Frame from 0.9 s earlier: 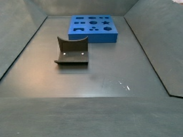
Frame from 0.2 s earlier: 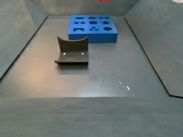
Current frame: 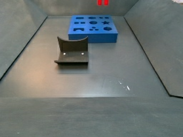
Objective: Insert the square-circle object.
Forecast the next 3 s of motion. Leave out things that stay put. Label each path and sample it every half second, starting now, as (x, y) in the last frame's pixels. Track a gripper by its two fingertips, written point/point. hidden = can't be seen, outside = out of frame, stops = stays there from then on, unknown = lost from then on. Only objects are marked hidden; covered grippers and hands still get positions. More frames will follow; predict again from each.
red two-pronged peg: (103, 1) (104, 5) (106, 7) (104, 9) (103, 12) (103, 12) (104, 14)
robot gripper: outside outside (100, 6)/(112, 6) (98, 9)/(110, 8) (97, 13)/(109, 12) (98, 13)/(109, 13) (98, 15)/(110, 15)

